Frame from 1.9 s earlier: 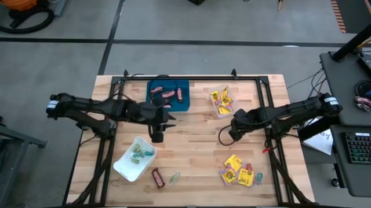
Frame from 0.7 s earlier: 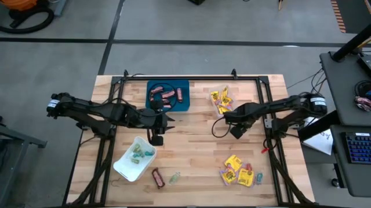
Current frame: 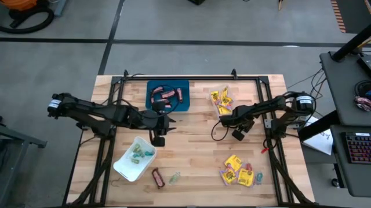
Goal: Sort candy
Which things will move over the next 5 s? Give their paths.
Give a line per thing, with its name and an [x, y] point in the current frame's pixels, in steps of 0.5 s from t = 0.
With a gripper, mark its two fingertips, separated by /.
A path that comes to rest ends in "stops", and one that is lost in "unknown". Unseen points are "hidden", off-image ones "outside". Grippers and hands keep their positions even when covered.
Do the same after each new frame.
robot's left gripper: [175, 122]/[175, 127] [180, 132]/[179, 137] [182, 132]/[182, 137] [194, 136]/[193, 143] [201, 136]/[200, 144] [201, 140]/[201, 141] [185, 138]/[185, 138] [150, 137]/[150, 138] [142, 145]/[142, 146] [142, 144]/[143, 149] [157, 145]/[157, 151]
robot's right gripper: [247, 127]/[247, 127] [234, 131]/[234, 131] [210, 134]/[210, 134] [200, 141]/[200, 141] [200, 141]/[200, 141] [199, 142]/[199, 140] [204, 142]/[203, 136] [203, 141]/[203, 135] [204, 141]/[204, 135] [206, 141]/[206, 136] [218, 147]/[221, 143]

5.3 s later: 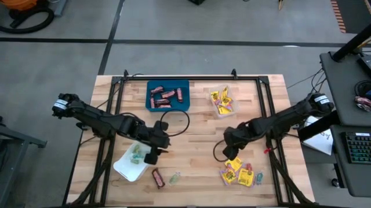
yellow candy packet: [233, 162] [233, 162] [233, 162] [233, 162] [233, 162] [224, 141] [223, 106] [221, 98] stops
robot's left gripper: [169, 146]/[168, 152] [173, 140]/[171, 146] [171, 141]/[170, 147] [172, 141]/[171, 147] [172, 141]/[171, 147] [174, 141]/[173, 147] [174, 141]/[174, 147] [173, 142]/[173, 148] [172, 143]/[172, 149] [172, 146]/[172, 152] [175, 154]/[176, 160]
robot's right gripper: [229, 153]/[232, 149] [233, 159]/[238, 155] [232, 162]/[237, 158] [232, 162]/[236, 158] [231, 156]/[231, 156] [224, 141]/[224, 141] [227, 100]/[227, 100] [231, 90]/[231, 89] [226, 92]/[229, 90] [223, 96]/[227, 94] [220, 103]/[223, 100]

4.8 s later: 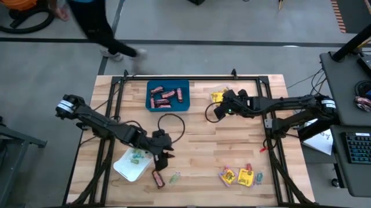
robot's left gripper: [173, 150]/[173, 156] [174, 164]/[174, 170] [174, 173]/[174, 179] [176, 173]/[176, 184] [174, 172]/[174, 181] [176, 177]/[176, 178] [168, 170]/[168, 170] [159, 156]/[159, 156] [143, 146]/[144, 146] [139, 145]/[140, 147] [141, 146]/[143, 152]
robot's right gripper: [220, 101]/[224, 98] [219, 105]/[223, 102] [219, 106]/[222, 103] [218, 109]/[222, 105] [217, 111]/[221, 107] [218, 111]/[221, 107] [218, 111]/[221, 107] [217, 112]/[221, 108] [217, 112]/[220, 108] [217, 112]/[220, 109] [216, 127]/[218, 124]

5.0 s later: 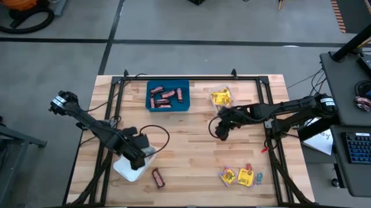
yellow and purple candy packet: [228, 176] [228, 176] [228, 176] [228, 176] hidden hidden hidden [210, 125] [216, 98] hidden [220, 99]
robot's left gripper: [141, 146]/[143, 152] [160, 148]/[159, 154] [166, 145]/[165, 150] [167, 145]/[166, 150] [167, 145]/[167, 150] [167, 145]/[167, 150] [167, 145]/[167, 150] [168, 143]/[167, 148] stops
robot's right gripper: [216, 127]/[218, 124] [221, 150]/[222, 146] [227, 162]/[228, 156] [230, 172]/[229, 163] [226, 178]/[224, 169] [227, 178]/[226, 171] [227, 176]/[227, 176] [211, 138]/[211, 138] [224, 93]/[224, 93] [222, 97]/[224, 95] [222, 95]/[225, 92]

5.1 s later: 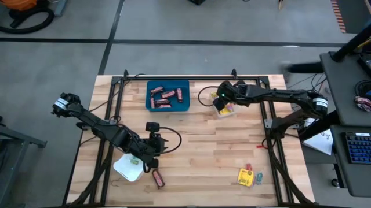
robot's left gripper: [168, 141]/[168, 146] [164, 156]/[163, 161] [161, 166]/[159, 171] [160, 172]/[158, 176] [162, 175]/[160, 179] [163, 176]/[161, 181] [161, 177]/[159, 181] [160, 174]/[158, 179] [160, 173]/[154, 183] [160, 173]/[155, 182] [160, 176]/[157, 181]
robot's right gripper: [222, 94]/[225, 91] [217, 108]/[220, 105] [216, 123]/[218, 119] [216, 125]/[218, 121] [216, 127]/[218, 123] [216, 128]/[219, 124] [218, 129]/[220, 125] [218, 130]/[220, 125] [217, 131]/[220, 126] stops

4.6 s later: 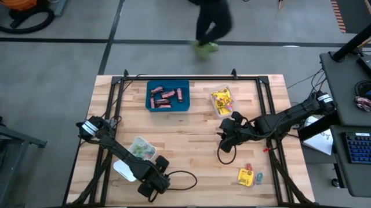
robot's left gripper: [161, 174]/[155, 182] [160, 176]/[157, 181] [169, 176]/[166, 180] [175, 142]/[173, 146] [167, 97]/[168, 101] [161, 88]/[163, 92] [162, 91]/[166, 98] [177, 112]/[178, 121] [179, 116]/[180, 126] stops
robot's right gripper: [217, 133]/[219, 128] [217, 133]/[219, 128] [217, 133]/[219, 128] [217, 133]/[219, 129] [216, 135]/[218, 131] [215, 138]/[217, 134] [217, 145]/[219, 141] [227, 156]/[229, 153] [246, 176]/[248, 172] [245, 175]/[246, 170] [243, 173]/[243, 172]

